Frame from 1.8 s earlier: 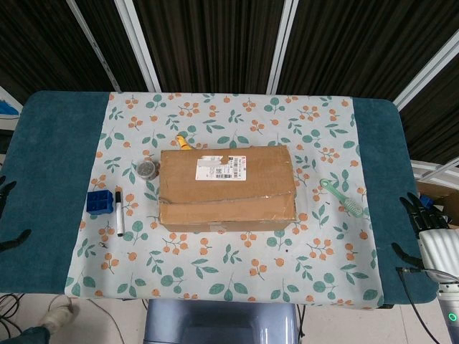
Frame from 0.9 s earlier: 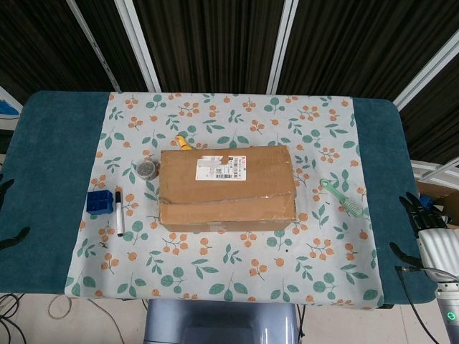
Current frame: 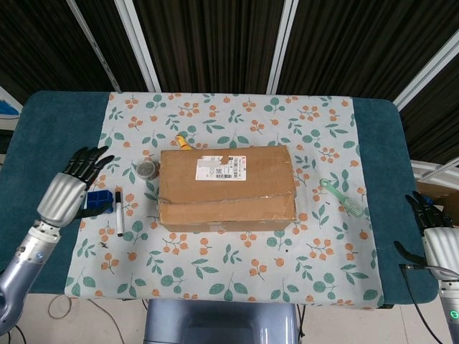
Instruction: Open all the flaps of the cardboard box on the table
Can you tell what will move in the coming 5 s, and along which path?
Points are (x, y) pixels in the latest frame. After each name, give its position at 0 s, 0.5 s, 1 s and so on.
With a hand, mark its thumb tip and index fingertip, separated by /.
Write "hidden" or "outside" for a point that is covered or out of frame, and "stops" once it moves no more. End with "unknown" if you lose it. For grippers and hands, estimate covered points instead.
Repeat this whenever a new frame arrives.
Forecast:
cardboard box: (227, 188) (227, 188) (227, 188) (227, 188) (227, 188) (227, 184) (227, 177) (227, 180) (227, 186) stops
left robot hand: (110, 205)/(113, 157) (145, 204)/(154, 161) (160, 201)/(172, 159) (162, 196)/(178, 153) (162, 177)/(176, 134) (161, 152)/(175, 110) (152, 123)/(167, 82) (135, 117)/(144, 74) (103, 150)/(98, 106) (54, 195)/(41, 151) (40, 209)/(27, 165)
right robot hand: (395, 242)/(407, 196) (396, 241)/(409, 195) (396, 241)/(409, 194) (395, 241)/(408, 195) (393, 241)/(406, 195) (392, 241)/(404, 195) (397, 240)/(409, 194) (401, 238)/(416, 192) (398, 220)/(409, 179) (382, 175)/(376, 150) (341, 149)/(322, 142)

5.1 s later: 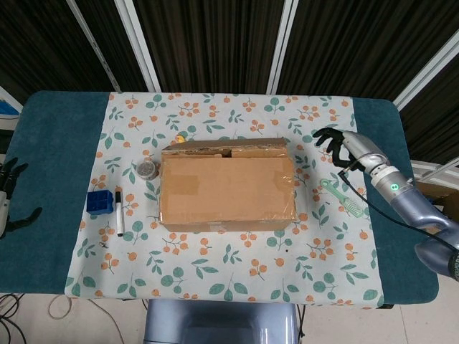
left robot hand: (40, 209)/(27, 165) (33, 205)/(14, 161) (31, 206)/(10, 162) (31, 205)/(9, 162) (29, 204)/(6, 161) (26, 204)/(2, 161) (25, 205)/(0, 162) (22, 205)/(0, 162) stops
right robot hand: (336, 149)/(316, 145) (299, 155)/(284, 151) (278, 158)/(266, 151) (275, 160)/(263, 154) (271, 159)/(258, 155) (268, 160)/(254, 156) (263, 162)/(251, 158) (260, 168)/(249, 163) (257, 177)/(249, 166) (260, 182)/(252, 171) (268, 190)/(260, 180)

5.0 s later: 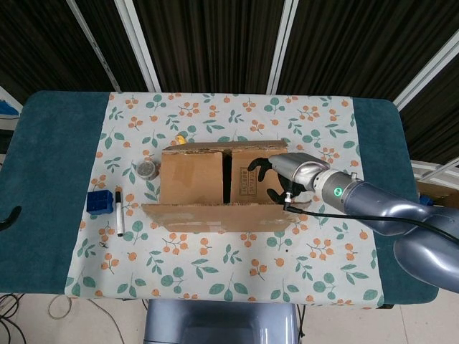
cardboard box: (227, 188) (229, 215) (227, 201) stops
right robot hand: (268, 190)/(260, 180) (278, 207)/(269, 199) (284, 183)/(271, 151) (277, 163)/(253, 143) (248, 181)/(225, 160) (238, 188)/(215, 169) (235, 191)/(211, 172) (238, 194)/(214, 176) (237, 196)/(214, 179) (235, 197)/(212, 180) (235, 194)/(211, 177)

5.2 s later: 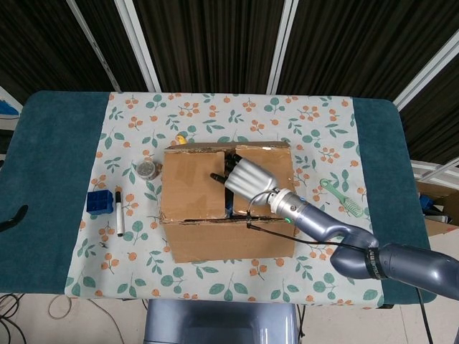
cardboard box: (229, 201) (229, 201) (230, 200) (232, 199) (232, 199) (233, 199) (239, 197) stops
left robot hand: (27, 206)/(0, 163) (26, 206)/(0, 163) (26, 207)/(1, 163) (28, 208)/(5, 163) (26, 207)/(1, 163) (25, 207)/(0, 163) (25, 207)/(0, 163) (25, 208)/(1, 164) (27, 209)/(3, 164) (27, 210)/(5, 165) (30, 212)/(11, 167)
right robot hand: (236, 193)/(212, 175) (242, 189)/(212, 171) (249, 185)/(221, 166) (260, 181)/(236, 158) (263, 177)/(245, 151) (268, 170)/(260, 141) (289, 165)/(285, 135) (306, 164)/(301, 133) (323, 163)/(316, 128) (375, 164)/(374, 115) (393, 216)/(397, 169)

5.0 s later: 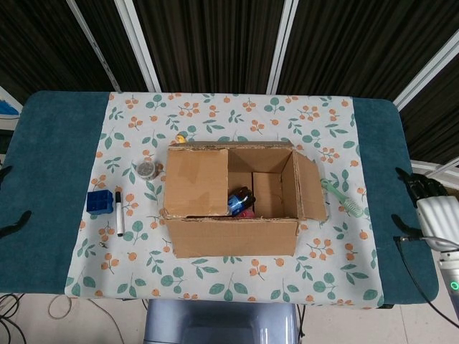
left robot hand: (30, 212)/(11, 167) (55, 199)/(52, 154) (102, 178)/(119, 139) (149, 171)/(174, 145) (190, 179)/(217, 164) (220, 193)/(244, 184) (230, 208)/(260, 195) (223, 217)/(257, 197) (219, 216)/(251, 195) (219, 213)/(249, 192) (218, 211)/(246, 189)
right robot hand: (393, 216)/(397, 169) (391, 239)/(396, 196) (398, 241)/(406, 197) (408, 240)/(419, 194) (418, 239)/(430, 193) (419, 239)/(431, 194) (419, 239)/(432, 194) (420, 239)/(434, 193) stops

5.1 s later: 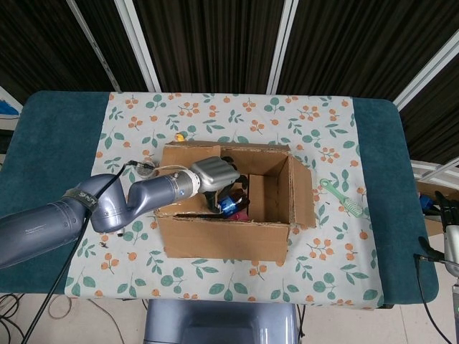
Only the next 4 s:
cardboard box: (231, 200) (225, 199) (217, 198) (211, 195) (205, 189) (198, 186) (198, 187) (202, 189) (202, 189)
cola bottle with blue label: (226, 206) (222, 206) (214, 204) (207, 201) (205, 196) stops
small yellow object: (182, 141) (181, 139) (181, 135) (179, 133) stops
left robot hand: (217, 211)/(245, 188) (214, 206)/(237, 178) (194, 195)/(219, 168) (169, 186)/(193, 156) (144, 178)/(166, 145) (115, 180)/(136, 146) (98, 179)/(117, 141) (84, 176)/(98, 132) (52, 189)/(52, 139)
right robot hand: (420, 237)/(437, 192) (420, 237)/(437, 191) (420, 237)/(436, 191) (417, 237)/(433, 191) (414, 238)/(431, 192) (414, 238)/(432, 192) (414, 239)/(432, 192) (413, 240)/(429, 192) (411, 243)/(426, 194)

